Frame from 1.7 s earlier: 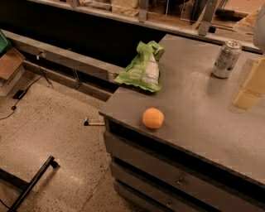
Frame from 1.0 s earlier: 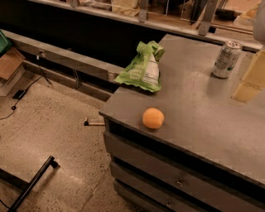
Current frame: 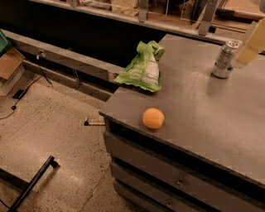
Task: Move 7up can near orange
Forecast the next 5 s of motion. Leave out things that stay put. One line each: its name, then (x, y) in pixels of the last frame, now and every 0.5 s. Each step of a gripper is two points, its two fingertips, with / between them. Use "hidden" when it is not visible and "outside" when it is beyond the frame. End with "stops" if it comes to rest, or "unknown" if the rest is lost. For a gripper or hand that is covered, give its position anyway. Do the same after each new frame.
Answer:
silver 7up can: (226, 60) (226, 60) (226, 60) (226, 60) (226, 60) (226, 60) (224, 60) (221, 59) (220, 54) (219, 54) (214, 63)
robot gripper: (237, 65)/(250, 1) (235, 59)/(254, 7) (232, 56)/(255, 15) (229, 57)/(253, 24) (222, 61)/(243, 33) (217, 64)/(233, 42) (217, 61)/(226, 47) (216, 58)/(222, 47) (217, 54)/(221, 41) (216, 54)/(219, 39) (210, 64)/(214, 45)

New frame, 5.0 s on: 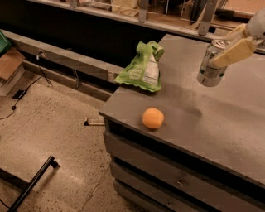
silver 7up can: (214, 63) (208, 67) (202, 71) (197, 74) (193, 79) (187, 86) (181, 89) (178, 92) (178, 94) (177, 95) (177, 96)
robot gripper: (210, 64)/(214, 45) (205, 69)/(208, 48) (200, 74)/(202, 50) (195, 77)/(197, 53) (190, 83)/(191, 58) (185, 90)/(183, 65) (181, 95)/(177, 70) (180, 99)/(174, 70) (183, 104)/(173, 68) (187, 109)/(172, 66) (199, 111)/(178, 60)

